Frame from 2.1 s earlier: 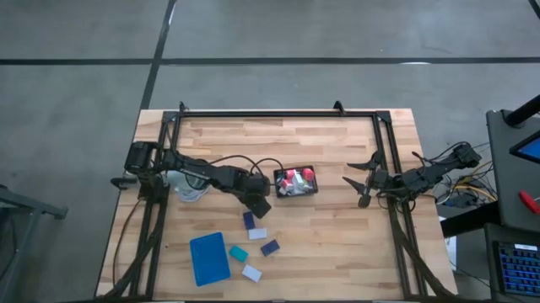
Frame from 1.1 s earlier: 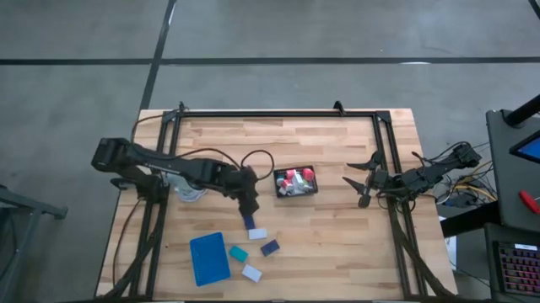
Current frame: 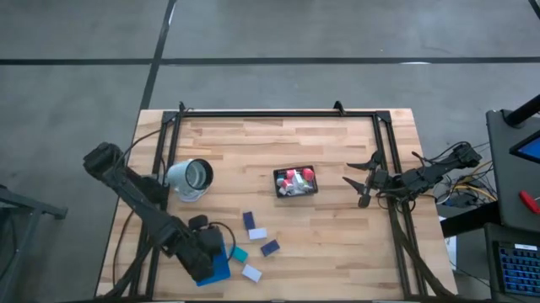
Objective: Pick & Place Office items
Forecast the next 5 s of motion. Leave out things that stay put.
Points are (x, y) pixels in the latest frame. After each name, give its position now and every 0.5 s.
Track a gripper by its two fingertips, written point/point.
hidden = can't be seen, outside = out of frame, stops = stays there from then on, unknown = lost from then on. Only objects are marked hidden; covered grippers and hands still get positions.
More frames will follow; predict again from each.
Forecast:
robot's left gripper: (215, 245)/(217, 256) (210, 247)/(212, 256) (208, 249)/(211, 258) (207, 249)/(211, 260) (208, 251)/(212, 263) (230, 229)/(235, 242) (246, 214)/(255, 222) stops

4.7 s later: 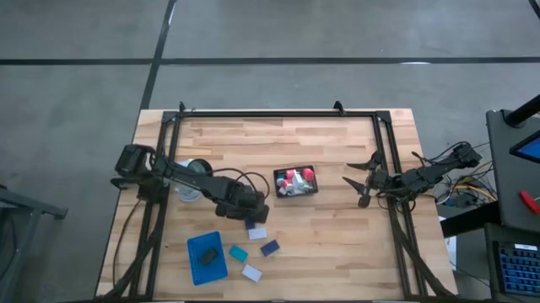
robot's left gripper: (243, 219)/(255, 221) (242, 218)/(254, 220) (242, 219)/(254, 221) (243, 219)/(254, 221) (244, 219)/(252, 221) (248, 214)/(256, 216) (242, 218)/(249, 223) (216, 233)/(223, 240) (208, 239)/(214, 248) (207, 253)/(211, 263) (207, 257)/(210, 267)

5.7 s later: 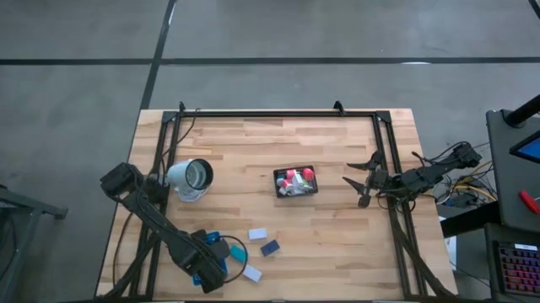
robot's left gripper: (209, 257)/(213, 269) (211, 250)/(215, 263) (238, 243)/(235, 258) (244, 245)/(240, 258) (244, 250)/(240, 263) (244, 251)/(239, 264) (244, 251)/(239, 264) (244, 251)/(239, 264) (246, 253)/(241, 266) (241, 249)/(236, 262) (242, 250)/(237, 263)

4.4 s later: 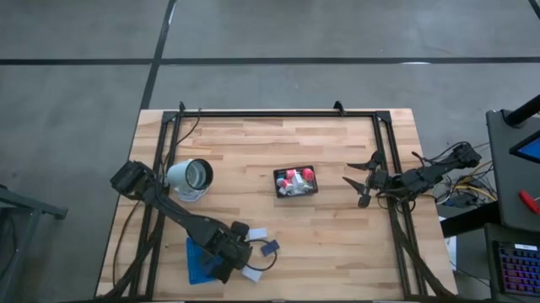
robot's left gripper: (242, 250)/(237, 262) (242, 250)/(237, 263) (242, 250)/(237, 263) (241, 252)/(238, 261) (241, 252)/(237, 261) (237, 247)/(234, 258) (223, 243)/(222, 254) (203, 245)/(203, 256) (202, 249)/(202, 261) (203, 250)/(202, 263) (208, 251)/(206, 264)

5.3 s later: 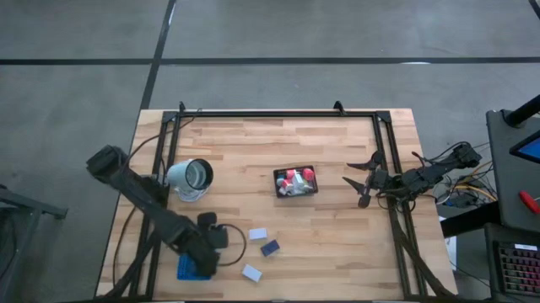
robot's left gripper: (219, 241)/(219, 254) (250, 227)/(252, 240) (253, 225)/(254, 237) (254, 224)/(255, 236) (255, 226)/(256, 238) (256, 225)/(257, 236) (256, 224)/(257, 237) (254, 228)/(256, 242) stops

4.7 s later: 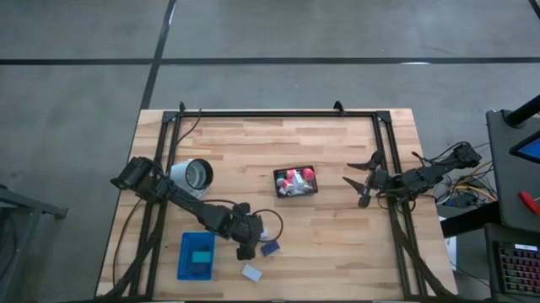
white eraser: (259, 233) (259, 232) (252, 226) (230, 234) (207, 242) (199, 249) (199, 250) (200, 249) (197, 250) (197, 250) hidden
robot's left gripper: (254, 229)/(255, 238) (254, 229)/(255, 238) (250, 224)/(251, 233) (220, 230)/(222, 240) (195, 242)/(198, 252) (195, 248)/(197, 257) (196, 249)/(198, 259) (196, 248)/(199, 261) (196, 248)/(199, 261) (203, 247)/(206, 260) (230, 230)/(233, 242)

